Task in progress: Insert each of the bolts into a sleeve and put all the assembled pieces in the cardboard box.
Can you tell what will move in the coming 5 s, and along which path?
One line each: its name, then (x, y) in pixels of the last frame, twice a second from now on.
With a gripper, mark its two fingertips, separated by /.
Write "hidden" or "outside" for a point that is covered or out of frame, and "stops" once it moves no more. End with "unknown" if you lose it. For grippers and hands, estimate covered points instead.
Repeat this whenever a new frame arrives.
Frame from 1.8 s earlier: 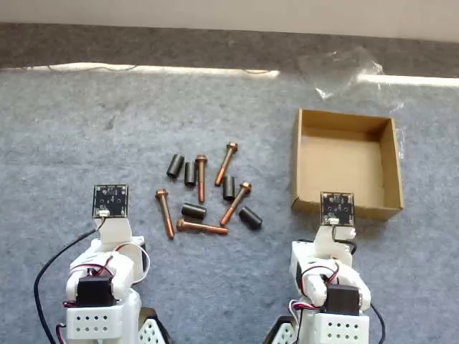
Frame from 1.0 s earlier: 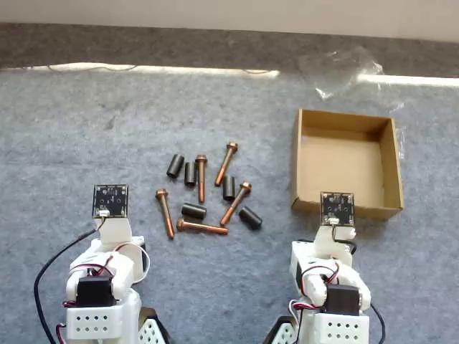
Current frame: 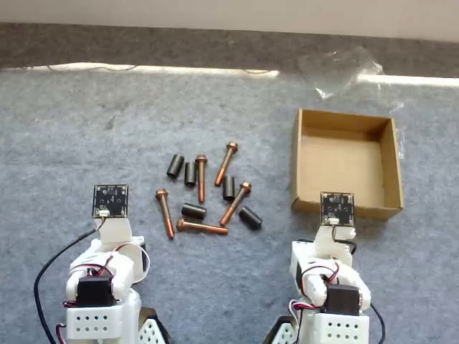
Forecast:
left gripper: (123, 238)/(128, 238) (123, 238)/(128, 238) (123, 238)/(128, 238) (123, 238)/(128, 238) (121, 238)/(125, 238) (108, 231)/(113, 232) (99, 219)/(103, 220) (109, 204)/(114, 205) (123, 199)/(127, 199) (110, 195)/(115, 195) (106, 194)/(110, 194)
right gripper: (310, 241)/(315, 241) (310, 241)/(315, 241) (310, 240)/(315, 240) (308, 238)/(313, 237) (310, 224)/(315, 223) (328, 206)/(333, 205) (337, 183)/(343, 182) (315, 171)/(325, 167) (272, 189)/(288, 180) (254, 206)/(270, 194) (249, 216)/(264, 203)

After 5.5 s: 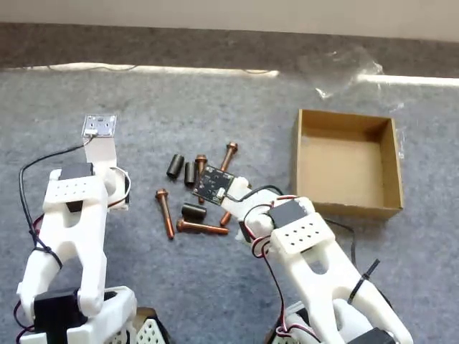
black sleeve: hidden hidden hidden hidden hidden hidden (250, 189) (274, 192) (293, 198) (297, 205) (296, 208)
left gripper: (105, 194)/(109, 194) (105, 194)/(109, 194) (105, 194)/(109, 194) (105, 194)/(109, 194) (105, 194)/(109, 194) (105, 195)/(109, 195) (111, 198)/(116, 198) (122, 201)/(128, 202) (145, 191)/(154, 193) (178, 171)/(191, 176) (209, 152)/(227, 159)
right gripper: (246, 226)/(260, 212) (245, 227)/(258, 212) (245, 227)/(257, 212) (246, 225)/(256, 212) (246, 224)/(255, 212) (247, 221)/(256, 210) (246, 203)/(257, 193) (266, 196)/(281, 188) (283, 201)/(300, 196) (287, 207)/(305, 203) (287, 209)/(304, 206)

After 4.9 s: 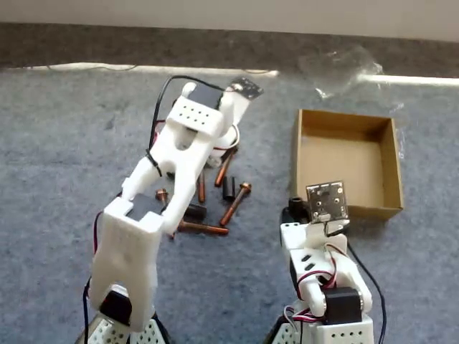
black sleeve: (296, 208) (295, 208) (294, 208) (294, 208) (289, 210) (283, 208) (274, 202) (252, 196) (229, 191) (225, 182) (231, 172)
copper bolt: (226, 163) (226, 163) (226, 163) hidden hidden hidden (206, 145) (185, 163) hidden (169, 143) (191, 125)
left gripper: (208, 152)/(225, 159) (215, 151)/(232, 158) (220, 151)/(237, 158) (225, 152)/(235, 156) (222, 140)/(229, 143) (216, 130)/(223, 133) (207, 132)/(215, 135) (184, 149)/(192, 153) (171, 151)/(179, 155) (165, 136)/(176, 139) (186, 119)/(199, 123)
right gripper: (287, 209)/(304, 206) (286, 209)/(303, 206) (285, 209)/(302, 206) (285, 209)/(302, 206) (280, 211)/(297, 207) (273, 209)/(291, 204) (265, 204)/(282, 198) (243, 198)/(259, 189) (219, 193)/(236, 183) (215, 183)/(233, 174) (220, 173)/(239, 164)

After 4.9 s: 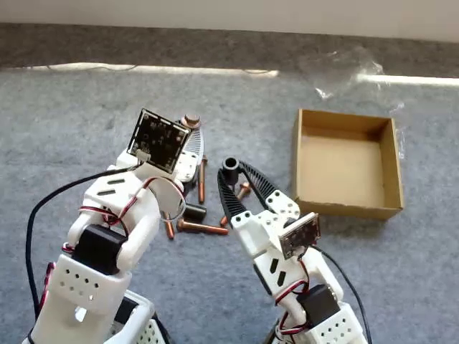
copper bolt: (189, 129) (199, 110) (208, 118) (218, 126) (222, 131) (226, 138) (230, 147) (231, 153) (231, 158) (230, 166) (229, 174)
left gripper: (184, 123)/(197, 127) (191, 104)/(207, 108) (201, 113)/(217, 117) (210, 122)/(228, 126) (214, 126)/(232, 130) (218, 134)/(236, 137) (222, 143)/(239, 146) (224, 149)/(241, 153) (223, 150)/(242, 153) (220, 147)/(243, 153) (217, 145)/(245, 153)

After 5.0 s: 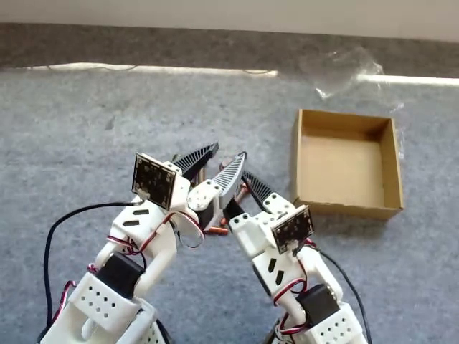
black sleeve: (232, 180) (236, 177) (245, 182) (285, 181) (313, 175) (328, 156) (321, 161) hidden hidden (306, 166) (306, 166)
copper bolt: (229, 174) (236, 176) (245, 181) (285, 181) (313, 173) (327, 158) (320, 168) (316, 171) (317, 171) (311, 171) (306, 171)
left gripper: (217, 145)/(245, 153) (194, 125)/(224, 131) (151, 132)/(168, 133) (118, 141)/(122, 141) (113, 152)/(116, 152) (115, 166)/(118, 166) (116, 173)/(121, 173) stops
right gripper: (222, 181)/(240, 171) (227, 175)/(244, 167) (236, 180)/(253, 173) (275, 178)/(293, 173) (303, 171)/(322, 168) (319, 156)/(336, 155) (313, 161)/(327, 161) (310, 161)/(324, 161) (309, 161)/(327, 161) (316, 148)/(337, 148) (295, 155)/(315, 152)

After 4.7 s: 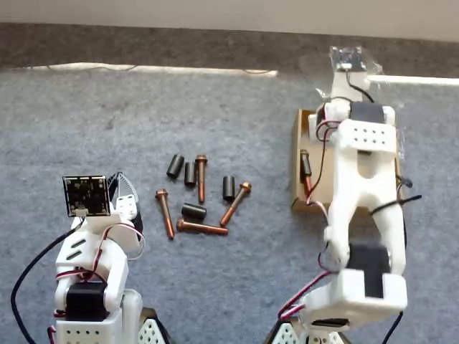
right gripper: (321, 140)/(342, 140) (278, 165)/(297, 160) (250, 182)/(269, 176) (235, 184)/(254, 181) (223, 185)/(241, 184) (221, 185)/(239, 186) (220, 186)/(238, 186) (218, 186)/(236, 186) (217, 185)/(231, 185) (216, 180)/(229, 178) (240, 174)/(254, 171)

